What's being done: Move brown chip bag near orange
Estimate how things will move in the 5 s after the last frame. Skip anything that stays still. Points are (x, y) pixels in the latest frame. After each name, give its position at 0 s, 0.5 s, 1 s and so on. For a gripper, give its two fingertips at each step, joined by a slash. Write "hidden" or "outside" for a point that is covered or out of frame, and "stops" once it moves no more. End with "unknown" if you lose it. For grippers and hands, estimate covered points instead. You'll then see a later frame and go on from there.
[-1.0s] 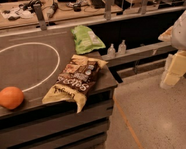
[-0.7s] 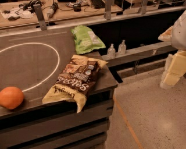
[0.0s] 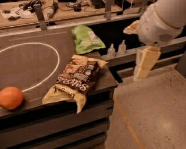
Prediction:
brown chip bag: (76, 80) (76, 80) (76, 80) (75, 80) (73, 79) (73, 78) (76, 73) (80, 63) (76, 58) (65, 62) (56, 68)
robot gripper: (124, 32)/(138, 80) (93, 36)/(114, 82) (72, 47)/(96, 87) (68, 60)/(88, 90) (67, 67)/(83, 89) (69, 70)/(81, 88) (74, 67)/(83, 79) (81, 55)/(89, 66) (76, 49)/(85, 62) (65, 53)/(74, 66) (55, 58)/(65, 71)

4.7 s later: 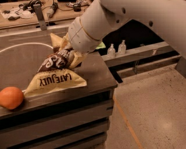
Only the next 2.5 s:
brown chip bag: (60, 64) (53, 69) (50, 74) (48, 78) (46, 82) (45, 84)
robot gripper: (60, 55)/(70, 68) (53, 60)/(62, 72) (49, 64)/(58, 76) (46, 67)/(56, 80) (44, 70)/(54, 84) (31, 60)/(63, 93)

